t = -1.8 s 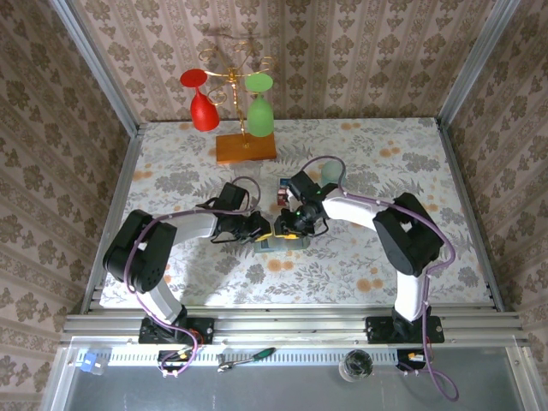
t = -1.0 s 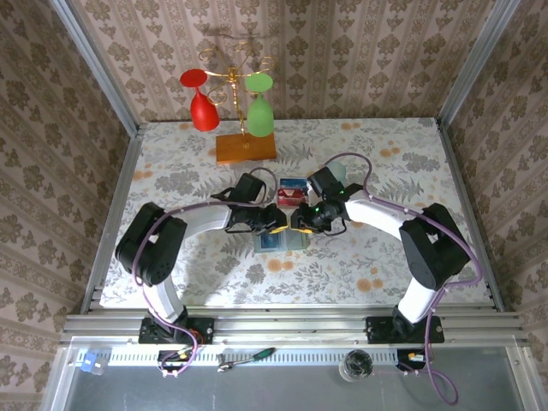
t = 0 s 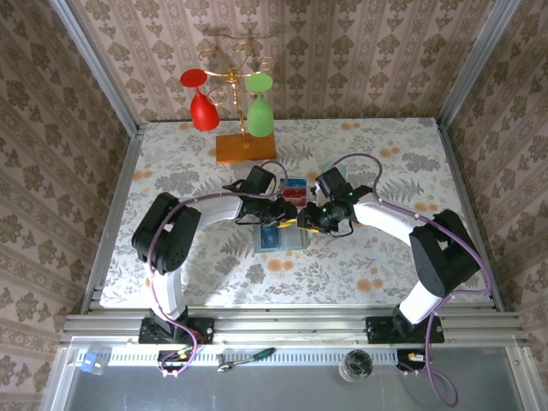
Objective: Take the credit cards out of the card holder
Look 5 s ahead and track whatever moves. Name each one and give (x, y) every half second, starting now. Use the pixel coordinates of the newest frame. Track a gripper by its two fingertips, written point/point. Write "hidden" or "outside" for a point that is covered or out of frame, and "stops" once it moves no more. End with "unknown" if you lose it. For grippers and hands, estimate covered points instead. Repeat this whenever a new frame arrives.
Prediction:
robot's left gripper: (293, 222)/(298, 219) (287, 224)/(289, 222) (270, 231)/(272, 229) (261, 232)/(262, 232) stops
robot's right gripper: (299, 225)/(307, 227) (299, 225)/(307, 228) (285, 229)/(292, 231) (276, 229)/(284, 230) (274, 231)/(281, 233) (272, 232)/(278, 234) (271, 234)/(276, 235) (268, 234)/(274, 236) (270, 234)/(276, 235) stops

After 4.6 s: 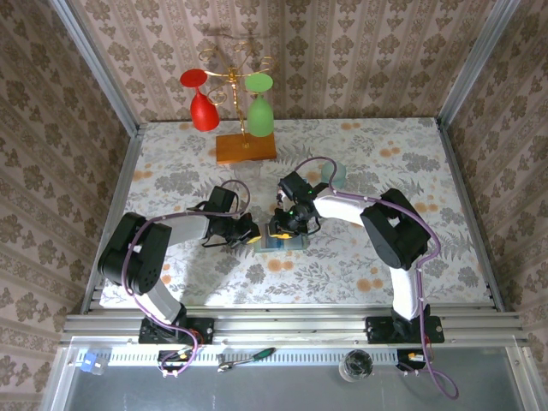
blue credit card: (275, 235) (275, 235) (275, 235) (275, 235) (275, 235) (275, 235) (274, 235) (274, 235) (278, 231) (285, 224) (292, 216)
robot's right gripper: (272, 234)/(278, 235) (272, 230)/(278, 231) (280, 232)/(286, 234) (279, 232)/(286, 234) (278, 233)/(284, 235) (277, 233)/(283, 235) (276, 234)/(282, 235) (279, 234)/(281, 235) (284, 232)/(286, 232) (288, 228)/(288, 228) (294, 218)/(294, 218)

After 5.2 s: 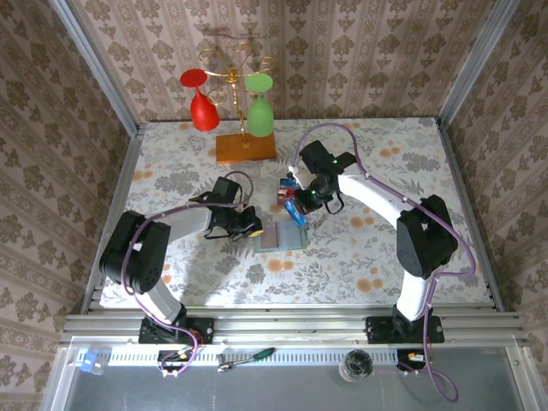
blue credit card: (295, 213) (295, 198) (296, 183) (296, 179) (293, 184) stops
robot's left gripper: (261, 230)/(262, 230) (254, 226)/(255, 226) (254, 228)/(254, 228) (252, 231)/(252, 230) (252, 230)/(253, 230) (254, 231)/(254, 231) (256, 233)/(256, 233) (258, 237)/(258, 237) (257, 236)/(257, 236) stops
robot's right gripper: (299, 209)/(299, 209) (306, 199)/(306, 199) (301, 175)/(301, 175) (298, 173)/(298, 173) (298, 176)/(299, 173) (298, 186)/(301, 182) (289, 204)/(294, 203) (278, 220)/(283, 221) (272, 225)/(276, 226) (272, 226)/(276, 227) (271, 229)/(275, 230)

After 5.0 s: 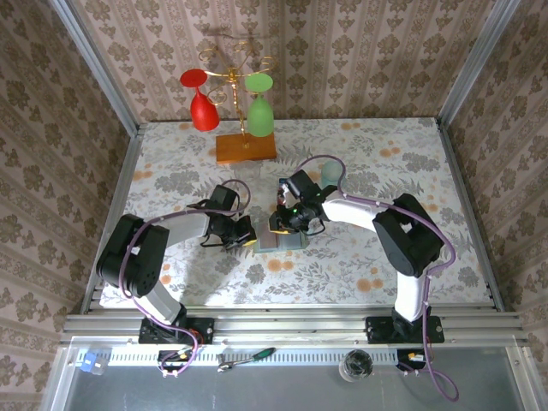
robot's left gripper: (254, 240)/(255, 240) (255, 240)/(255, 240) (254, 240)/(255, 240) (254, 240)/(254, 240) (253, 240)/(254, 240) (257, 233)/(257, 233) (264, 226)/(267, 224) (268, 231)/(272, 229) (270, 231)/(273, 228) (280, 229)/(283, 227) (289, 225)/(295, 221)
robot's right gripper: (271, 229)/(275, 230) (267, 233)/(273, 235) (266, 235)/(271, 237) (272, 235)/(278, 236) (277, 234)/(282, 236) (279, 234)/(283, 236) (279, 235)/(283, 236) (279, 234)/(283, 236) (279, 228)/(283, 230) (288, 217)/(292, 219) (296, 219)/(300, 220)

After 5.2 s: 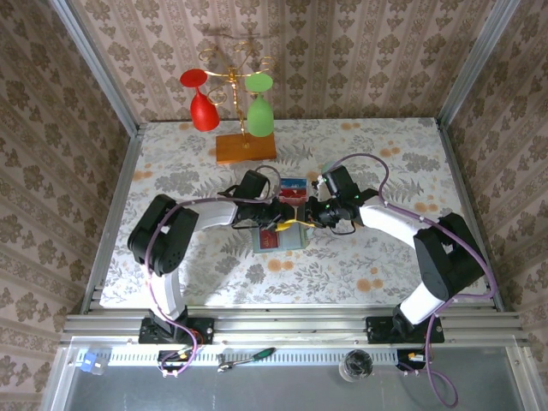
robot's left gripper: (291, 224)/(297, 220) (279, 221)/(283, 218) (267, 230)/(269, 228) (262, 234)/(263, 234) stops
robot's right gripper: (296, 218)/(301, 220) (291, 221)/(295, 223) (277, 225)/(282, 226) (273, 230)/(278, 232) (272, 231)/(276, 232) (271, 231)/(276, 233) (271, 233)/(276, 234) (268, 235)/(272, 236) (271, 236)/(276, 237) (274, 236)/(279, 236) (274, 233)/(279, 234)

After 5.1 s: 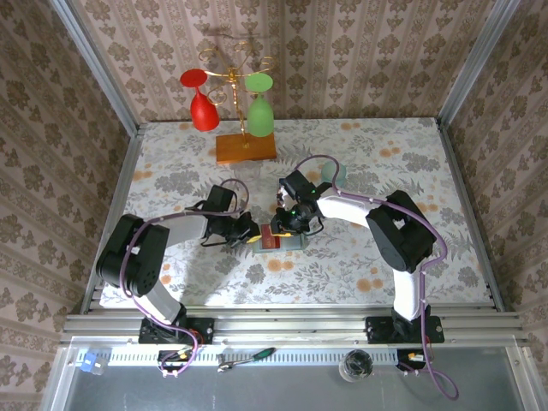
red credit card: (271, 236) (271, 236) (271, 236) (271, 236) (270, 236) (270, 236) (273, 235) (279, 233) (285, 231) (291, 226) (295, 222)
robot's right gripper: (274, 233)/(279, 233) (275, 233)/(280, 234) (275, 233)/(281, 234) (275, 233)/(281, 234) (275, 235)/(280, 236) (274, 234)/(278, 235) (275, 234)/(278, 234) (279, 232)/(279, 232) (288, 228)/(288, 228) (296, 225)/(296, 225) (305, 209)/(305, 209)

